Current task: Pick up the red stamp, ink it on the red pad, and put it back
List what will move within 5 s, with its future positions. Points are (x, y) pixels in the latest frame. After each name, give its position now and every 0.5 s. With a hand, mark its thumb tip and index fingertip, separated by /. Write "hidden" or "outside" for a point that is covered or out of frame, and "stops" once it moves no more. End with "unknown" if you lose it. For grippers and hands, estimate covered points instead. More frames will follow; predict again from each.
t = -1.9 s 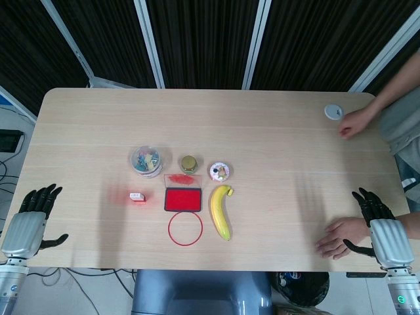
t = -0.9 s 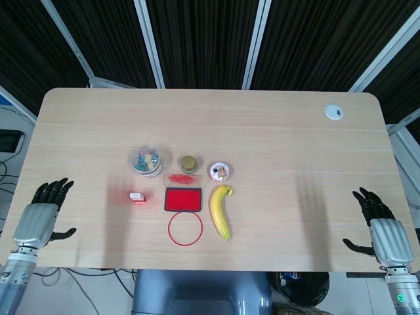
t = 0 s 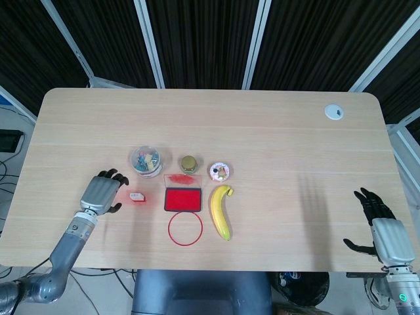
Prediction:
red and white stamp: (137, 198) (137, 198) (137, 198) (137, 198) (137, 197) (138, 196) (143, 193) (157, 192) (171, 194) hidden hidden
left robot hand: (121, 205)/(127, 182) (131, 203)/(138, 186) (134, 204)/(140, 189) (136, 203)/(141, 191) (136, 202)/(140, 192) (137, 199)/(141, 190) (142, 196)/(146, 187) (156, 195)/(162, 186) (169, 198)/(178, 189) (175, 200)/(183, 191) (177, 202)/(185, 192)

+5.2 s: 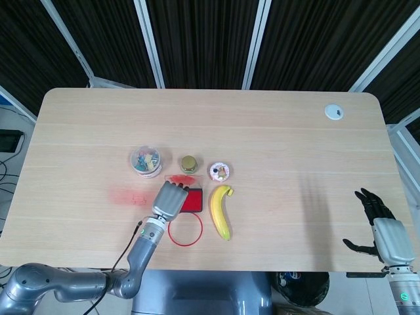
left robot hand: (177, 202)/(185, 193) (176, 203)/(185, 194) (178, 203)/(187, 193) (177, 204)/(186, 195) (176, 205)/(185, 196) (176, 202)/(186, 193) (161, 198)/(170, 188) (136, 194)/(143, 184) (131, 194)/(137, 184) (134, 196)/(140, 186) (137, 198)/(144, 188)

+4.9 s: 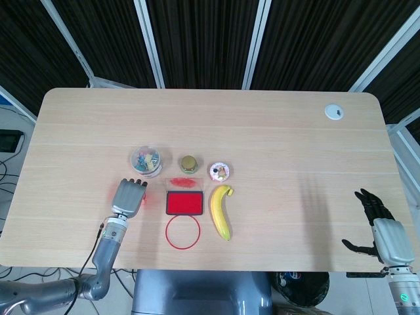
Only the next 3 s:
left robot hand: (137, 198)/(144, 188) (137, 198)/(144, 188) (136, 198)/(144, 187) (136, 199)/(144, 186) (133, 203)/(142, 175) (115, 207)/(123, 167) (75, 225)/(74, 181)

